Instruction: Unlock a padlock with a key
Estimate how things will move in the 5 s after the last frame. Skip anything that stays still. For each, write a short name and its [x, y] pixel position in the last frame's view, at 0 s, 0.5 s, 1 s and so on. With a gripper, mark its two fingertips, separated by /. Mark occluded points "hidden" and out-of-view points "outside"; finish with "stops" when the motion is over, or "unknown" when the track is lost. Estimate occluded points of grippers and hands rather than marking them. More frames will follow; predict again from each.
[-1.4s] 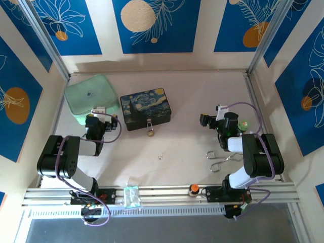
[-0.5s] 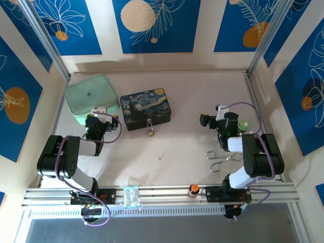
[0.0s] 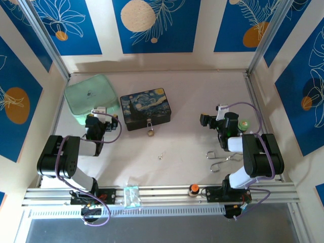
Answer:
left gripper: [116, 116]/[116, 119] [120, 121]/[121, 124] [125, 125]/[126, 129] [139, 137]/[139, 141] [144, 141]/[144, 145] [144, 143]/[144, 146] [145, 143]/[145, 146] [147, 141]/[147, 145] [148, 141]/[148, 144] [149, 141]/[149, 145] [153, 143]/[153, 147]
right gripper: [202, 115]/[201, 118] [191, 121]/[191, 124] [180, 127]/[180, 131] [160, 144]/[160, 149] [155, 149]/[155, 156] [156, 151]/[155, 158] [159, 154]/[158, 161] [160, 155]/[161, 161] stops

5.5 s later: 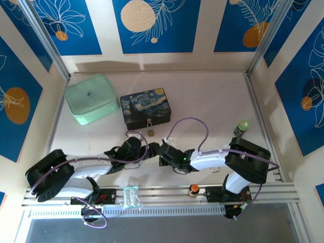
left gripper: [157, 145]/[158, 148] [155, 144]/[156, 146] [153, 142]/[154, 144] [147, 142]/[149, 144] [144, 144]/[145, 146] [148, 148]/[149, 153] [152, 142]/[152, 156] [157, 142]/[156, 157] [159, 141]/[159, 157] [159, 144]/[159, 156] [159, 147]/[159, 152]
right gripper: [161, 156]/[161, 159] [161, 157]/[161, 159] [160, 157]/[160, 159] [160, 154]/[160, 157] [157, 154]/[157, 157] [161, 152]/[161, 155] [162, 154]/[162, 157] [160, 150]/[160, 153] [157, 151]/[157, 153] [157, 152]/[157, 155] [158, 152]/[158, 156]

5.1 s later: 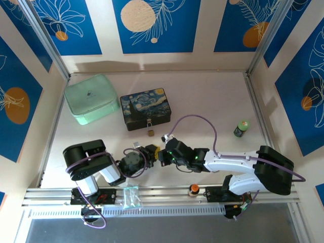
small silver key: hidden hidden [156, 136] hidden hidden hidden hidden hidden [158, 138] [155, 133] [149, 130]
left gripper: [159, 148]/[159, 151] [160, 148]/[160, 150] [158, 133]/[158, 136] [159, 129]/[159, 132] [162, 127]/[161, 131] [164, 126]/[163, 131] [163, 128]/[163, 132] [161, 130]/[161, 135] [158, 129]/[157, 135] [153, 124]/[152, 130] [148, 122]/[149, 128]
right gripper: [158, 152]/[158, 156] [160, 152]/[160, 156] [165, 144]/[165, 148] [164, 140]/[164, 144] [163, 137]/[163, 141] [161, 135]/[161, 139] [160, 137]/[160, 141] [159, 139]/[159, 142] [159, 138]/[159, 140] [156, 132]/[156, 134] [150, 129]/[150, 131]

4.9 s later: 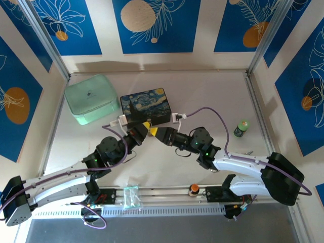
small silver key: [149, 130] hidden hidden hidden hidden hidden hidden [149, 127] [159, 133] [168, 138] [171, 140]
left gripper: [148, 123]/[149, 128] [147, 122]/[147, 127] [146, 122]/[146, 127] [146, 121]/[146, 126] [146, 121]/[147, 126] [146, 121]/[147, 126] [146, 121]/[147, 126] [145, 120]/[146, 126] [148, 124]/[150, 130] [152, 127]/[153, 134] [155, 127]/[155, 135]
right gripper: [150, 129]/[150, 132] [147, 127]/[147, 130] [147, 127]/[147, 130] [147, 127]/[147, 130] [147, 127]/[147, 129] [148, 127]/[148, 130] [149, 128]/[149, 130] [150, 128]/[150, 131] [160, 133]/[159, 136] [169, 138]/[169, 141] [173, 140]/[172, 143]

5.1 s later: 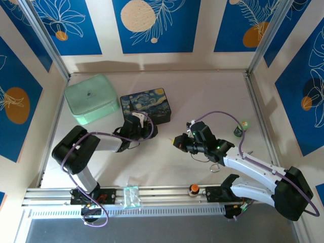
small silver key: [172, 140] [169, 141] [166, 141] [164, 140] [159, 144] [159, 146] [159, 144] [158, 143] [159, 142] [160, 141] [162, 141]
brass padlock: hidden hidden hidden [150, 131] [149, 134] [152, 135] [152, 133] [153, 132] [155, 133] stops
Starry Night tin box: [145, 109] [145, 109] [145, 109] [144, 110] [144, 113] [145, 115] [145, 113] [146, 113] [147, 113] stops
left gripper: [155, 127]/[155, 135] [151, 129]/[152, 135] [151, 130]/[152, 135] [151, 131]/[151, 135] [150, 135]/[150, 138] [154, 135]/[153, 139] [154, 133]/[154, 137] [155, 133]/[155, 136] [157, 134]/[156, 137] stops
right gripper: [173, 140]/[173, 143] [170, 141]/[170, 143] [167, 141]/[167, 143] [165, 140]/[164, 142] [160, 144]/[160, 146] [160, 146]/[159, 148] [160, 145]/[159, 147] [160, 144]/[159, 146] [160, 143]/[159, 145] [161, 142]/[160, 144] [163, 142]/[162, 144]

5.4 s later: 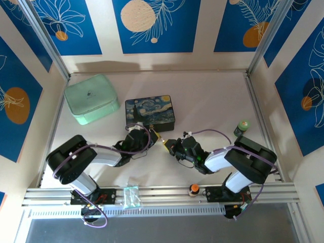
Starry Night tin box: [150, 114] [151, 114] [153, 114] [153, 113] [154, 113] [154, 113] [155, 114] [156, 114] [156, 116] stops

